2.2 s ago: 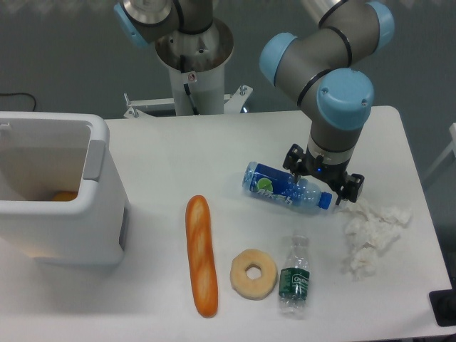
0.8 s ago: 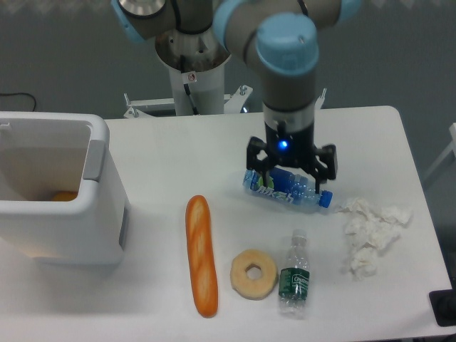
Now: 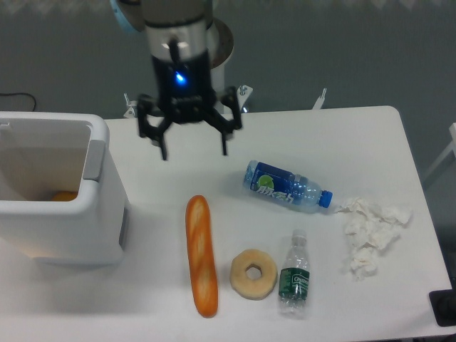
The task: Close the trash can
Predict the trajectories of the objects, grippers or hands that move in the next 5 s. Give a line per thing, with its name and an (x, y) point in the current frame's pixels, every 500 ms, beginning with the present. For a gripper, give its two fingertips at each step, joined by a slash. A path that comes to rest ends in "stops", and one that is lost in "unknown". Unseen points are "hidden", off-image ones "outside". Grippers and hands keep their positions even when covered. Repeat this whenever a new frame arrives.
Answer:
gripper: (225, 153)/(171, 158) (137, 119)/(75, 116) (51, 94)/outside outside outside outside outside outside (25, 92)/outside (53, 107)/outside (85, 121)/(20, 118)

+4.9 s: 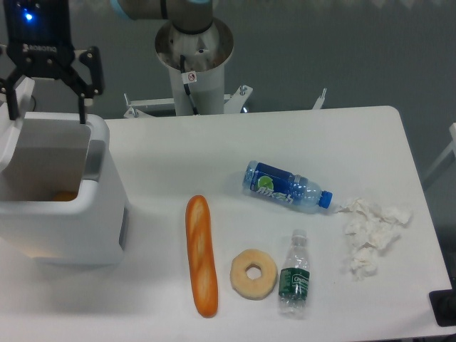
white trash can lid: (4, 131) (13, 143) (20, 149) (26, 153) (32, 156) (36, 158) stops
gripper: (81, 120)/(15, 116) (98, 134)/(35, 132) (100, 141)/(40, 139) (114, 147)/(56, 146) (121, 153)/(66, 152) (124, 159)/(69, 159) (129, 163)/(76, 163) (129, 165)/(76, 165) (133, 161)/(77, 162) (246, 186)/(195, 186) (325, 210)/(279, 202)

